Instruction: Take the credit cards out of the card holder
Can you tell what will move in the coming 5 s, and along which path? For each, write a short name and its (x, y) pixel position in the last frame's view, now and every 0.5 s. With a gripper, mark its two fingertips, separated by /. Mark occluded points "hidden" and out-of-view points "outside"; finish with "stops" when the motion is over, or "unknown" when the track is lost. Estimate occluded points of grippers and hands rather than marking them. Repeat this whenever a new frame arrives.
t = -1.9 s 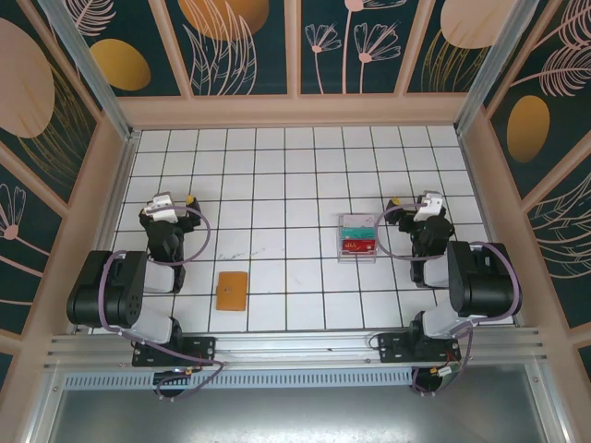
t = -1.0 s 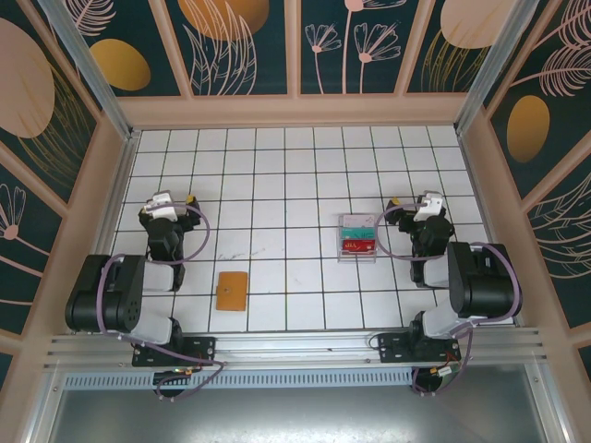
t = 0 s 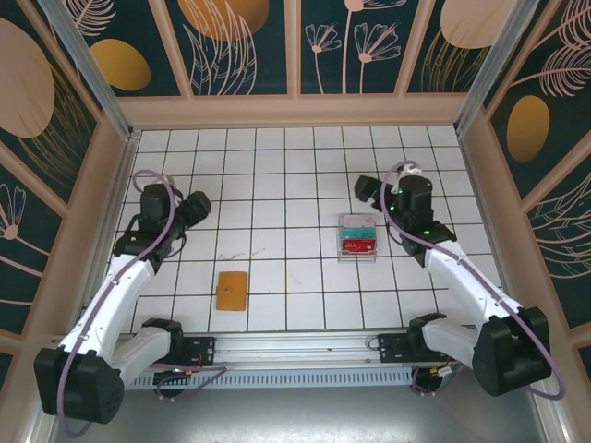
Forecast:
orange card holder: (232, 291) (232, 291) (232, 291) (234, 289) (251, 273) (267, 258) (280, 246) (283, 246) stops
robot's left gripper: (183, 210)/(202, 199) (223, 266)/(235, 262) (223, 287)/(235, 285) (223, 283)/(236, 282) (220, 291)/(232, 290) (233, 283)/(233, 283) (275, 243)/(276, 243) (278, 243)/(279, 242) (270, 239)/(270, 239) (268, 242)/(275, 240) (274, 248)/(283, 246)
robot's right gripper: (363, 179)/(391, 189) (303, 224)/(332, 222) (304, 228)/(334, 227) (307, 228)/(338, 227) (307, 230)/(338, 229) (307, 230)/(338, 229) (309, 224)/(326, 227) (291, 234)/(303, 237) (291, 233)/(291, 233) stops

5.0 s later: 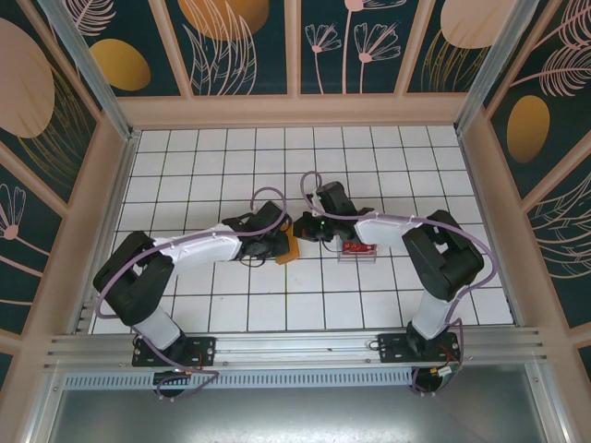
robot's left gripper: (274, 248)/(283, 246) (272, 242)/(282, 241) (276, 241)/(280, 240) (256, 251)/(256, 251) (261, 233)/(262, 233) (263, 232)/(264, 232) (258, 230)/(259, 230) (249, 230)/(250, 230) (251, 228)/(251, 228) (245, 239)/(246, 239) (242, 240)/(243, 240)
robot's right gripper: (293, 232)/(293, 232) (292, 231)/(292, 231) (292, 233)/(292, 233) (294, 232)/(294, 232) (286, 226)/(297, 229) (276, 229)/(290, 231) (287, 227)/(297, 228) (298, 231)/(299, 231) (295, 234)/(297, 234) (295, 231)/(304, 232) (295, 227)/(305, 228)

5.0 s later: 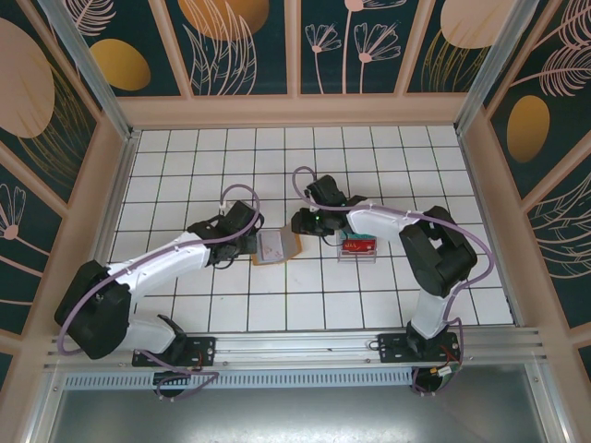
robot's left gripper: (243, 240)/(243, 239) (242, 231)/(248, 231) (254, 245)/(255, 245) (254, 246)/(254, 246) (243, 245)/(244, 245) (244, 254)/(245, 253) stops
robot's right gripper: (295, 227)/(305, 228) (285, 220)/(293, 220) (278, 230)/(282, 231) (281, 233)/(286, 233) (263, 226)/(269, 225) (269, 241)/(273, 241) (269, 246)/(273, 247) stops

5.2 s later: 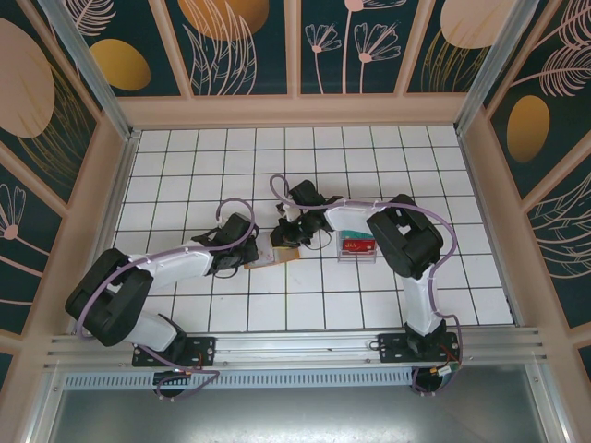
white patterned card: (264, 248) (264, 248) (267, 247) (269, 247) (268, 248) (272, 247) (282, 241) (285, 227) (281, 213) (278, 207) (277, 205)
robot's left gripper: (248, 251)/(249, 251) (247, 251)/(248, 251) (247, 251)/(247, 250) (244, 250)/(245, 250) (251, 244)/(252, 244) (251, 246)/(251, 246) (250, 246)/(251, 246) (256, 219)/(265, 215) (264, 212)/(269, 207) (268, 208)/(272, 203) (266, 207)/(269, 204)
robot's right gripper: (271, 246)/(274, 246) (272, 247)/(272, 247) (278, 245)/(278, 245) (279, 247)/(279, 247) (276, 248)/(276, 248) (280, 244)/(280, 244) (292, 239)/(293, 239) (294, 224)/(294, 224) (291, 207)/(291, 207) stops

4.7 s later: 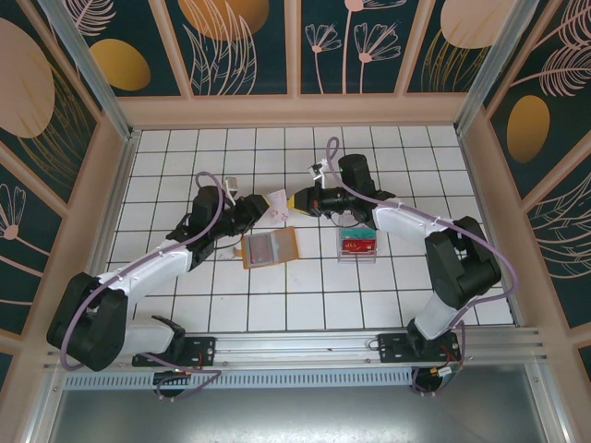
white patterned card: (277, 206) (277, 204) (278, 203) (279, 201) (293, 200) (331, 191) hidden hidden hidden hidden hidden
robot's left gripper: (264, 208)/(269, 203) (267, 205)/(267, 205) (267, 200)/(267, 200) (268, 201)/(268, 201) (261, 208)/(272, 196) (244, 197)/(265, 186) (242, 195)/(265, 188) (241, 198)/(265, 191) (240, 198)/(264, 191) stops
robot's right gripper: (288, 205)/(288, 205) (289, 204)/(289, 204) (287, 201)/(288, 203) (284, 202)/(284, 202) (297, 201)/(297, 201) (334, 193)/(334, 192) (353, 215)/(353, 214) (361, 225)/(361, 225) (361, 225)/(361, 225) (359, 225)/(359, 225) (359, 222)/(361, 210)

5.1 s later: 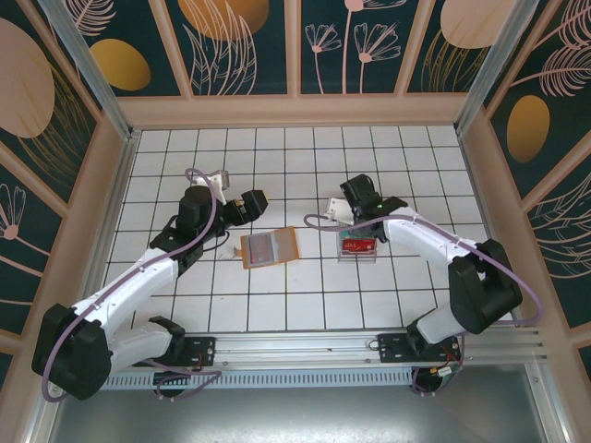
robot's left gripper: (240, 202)/(264, 195) (237, 206)/(261, 198) (237, 225)/(258, 216) (244, 246)/(257, 240) (248, 252)/(259, 247) (252, 252)/(265, 246) (257, 252)/(274, 244) (258, 244)/(280, 234) (246, 240)/(256, 237) (244, 250)/(246, 249) (247, 254)/(248, 253)
robot's right gripper: (359, 221)/(362, 209) (339, 204)/(346, 196) (309, 215)/(311, 215) (300, 244)/(300, 244) (299, 245)/(300, 245) (299, 245)/(299, 245) (298, 245)/(298, 245) (297, 245)/(299, 245) (287, 233)/(291, 233) (272, 234)/(276, 234) (268, 245)/(273, 246)

